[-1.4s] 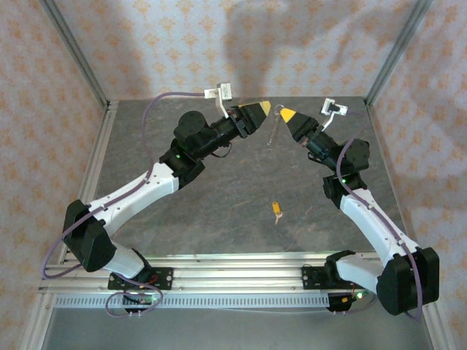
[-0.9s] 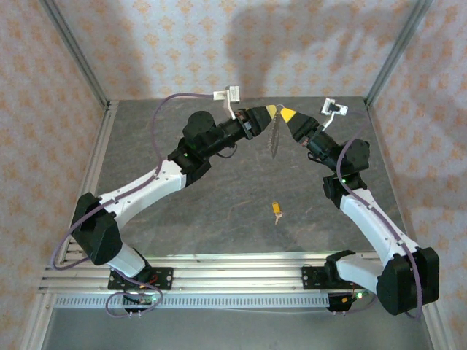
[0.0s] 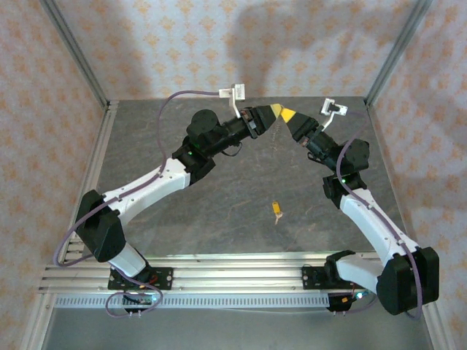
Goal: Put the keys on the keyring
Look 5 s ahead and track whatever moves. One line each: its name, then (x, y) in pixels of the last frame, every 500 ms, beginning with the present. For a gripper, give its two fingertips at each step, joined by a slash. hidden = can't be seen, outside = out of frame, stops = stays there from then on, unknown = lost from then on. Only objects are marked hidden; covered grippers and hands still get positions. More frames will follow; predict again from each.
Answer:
metal key organizer plate with rings: (276, 134) (277, 138) (279, 141) (280, 144) (281, 144) (284, 142) (283, 140) stops
robot's left gripper: (275, 106)/(279, 106) (277, 104)/(277, 104) (279, 106)/(279, 106) (285, 110)/(285, 110) (285, 111)/(285, 111) (285, 113)/(285, 113) (285, 112)/(285, 112) (284, 112)/(284, 112) (282, 108)/(284, 110) stops
robot's right gripper: (283, 111)/(283, 111) (283, 111)/(283, 111) (294, 110)/(295, 110) (292, 113)/(292, 114) (294, 114)/(294, 114) (295, 112)/(295, 112) (289, 113)/(288, 113) stops

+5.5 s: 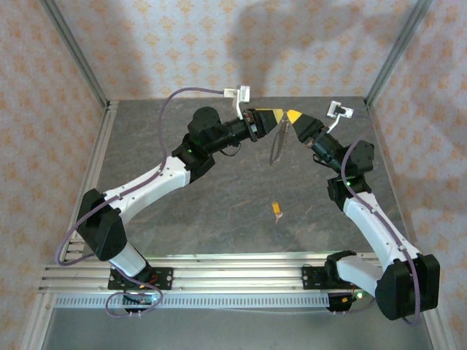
metal key organizer plate with rings: (279, 141) (280, 139) (281, 137) (284, 138) (287, 151) (291, 178) (295, 176) stops
robot's left gripper: (278, 110)/(281, 111) (280, 111)/(282, 111) (282, 114)/(284, 115) (286, 118)/(286, 119) (286, 118)/(286, 118) (283, 122)/(283, 122) (269, 132)/(269, 132) (270, 141)/(277, 141) (272, 138)/(280, 137) stops
robot's right gripper: (290, 112)/(290, 112) (290, 112)/(290, 112) (290, 111)/(290, 111) (291, 111)/(291, 111) (291, 111)/(291, 112) (303, 112)/(304, 115) (306, 142)/(310, 149) (314, 160)/(320, 168) (311, 152)/(317, 160) (308, 153)/(312, 160) (307, 157)/(311, 164)

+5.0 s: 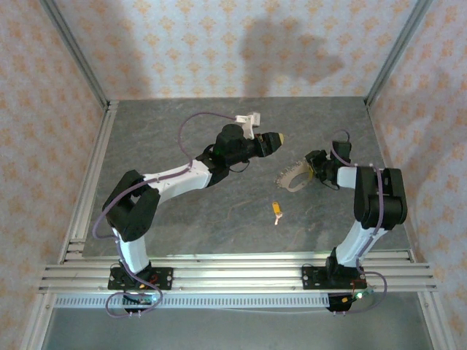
robot's left gripper: (274, 137)/(282, 136) (275, 136)/(284, 135) (263, 129)/(273, 127) (259, 126)/(269, 123) (260, 122)/(269, 119) (261, 119)/(271, 116) (262, 119)/(271, 116) (262, 120)/(272, 117) (262, 120)/(272, 117) (258, 121)/(268, 118) (248, 114)/(259, 111)
robot's right gripper: (307, 157)/(311, 164) (313, 157)/(319, 163) (311, 161)/(318, 164) (304, 168)/(312, 169) (307, 161)/(315, 163) (305, 164)/(311, 165) (306, 165)/(309, 165) (307, 165)/(307, 165) (308, 160)/(308, 160) (286, 170)/(293, 173) (273, 179)/(281, 181)

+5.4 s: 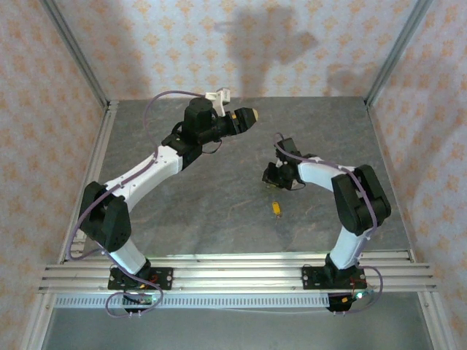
metal key organizer plate with rings: (284, 176) (260, 167) (238, 157) (239, 157) (239, 157) (239, 157) (239, 157) (239, 158) (239, 159) (240, 167) (241, 174)
robot's left gripper: (244, 117)/(256, 113) (241, 112)/(252, 108) (235, 110)/(247, 105) (251, 139)/(264, 128) (252, 156)/(259, 143) (252, 150)/(256, 139) (251, 148)/(254, 138) (252, 146)/(252, 144) (250, 149)/(250, 149) (256, 163)/(256, 163) (257, 180)/(260, 176)
robot's right gripper: (265, 180)/(270, 181) (232, 167)/(237, 169) (248, 141)/(254, 145) (288, 149)/(296, 155) (291, 149)/(298, 155) (290, 150)/(298, 156) (289, 153)/(296, 159) (289, 153)/(296, 158) (289, 151)/(296, 157) (290, 158)/(297, 163) (287, 163)/(294, 168)

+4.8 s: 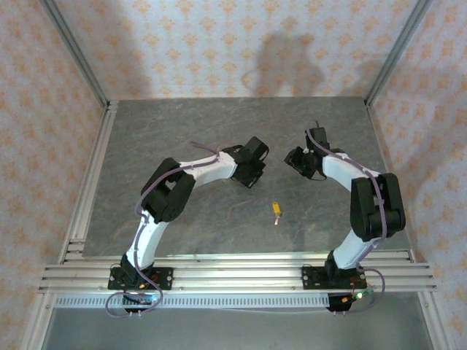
robot's left gripper: (257, 175)/(257, 175) (252, 169)/(265, 154) (221, 148)/(235, 132) (215, 142)/(228, 125) (214, 139)/(226, 121) stops
robot's right gripper: (288, 161)/(295, 166) (285, 164)/(293, 168) (263, 177)/(270, 178) (259, 179)/(266, 178) (257, 179)/(263, 178) (257, 177)/(263, 175) (255, 176)/(262, 174) (256, 180)/(263, 178) (256, 174)/(262, 172) (257, 175)/(260, 174) (256, 169)/(256, 169)

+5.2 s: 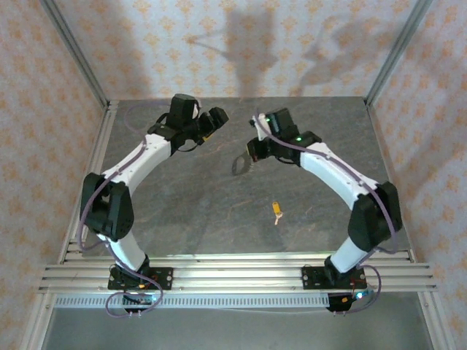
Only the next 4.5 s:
metal key organizer plate with rings: (242, 163) (246, 143) (245, 140) (249, 147) (251, 149) (248, 148) (245, 159) (248, 162) (250, 163) (253, 163)
robot's left gripper: (212, 131)/(226, 118) (214, 117)/(224, 111) (226, 111)/(233, 108) (239, 108)/(244, 108) (248, 116)/(251, 116) (251, 119)/(253, 119) (250, 130)/(250, 130) (248, 147)/(250, 147) (246, 152)/(249, 151) (249, 152)/(251, 152)
robot's right gripper: (249, 148)/(249, 148) (255, 125)/(255, 125) (252, 122)/(252, 122) (251, 125)/(251, 125) (251, 126)/(251, 126) (252, 126)/(252, 126) (250, 136)/(250, 136) (248, 151)/(248, 151) (248, 155)/(248, 155) (251, 145)/(251, 145)

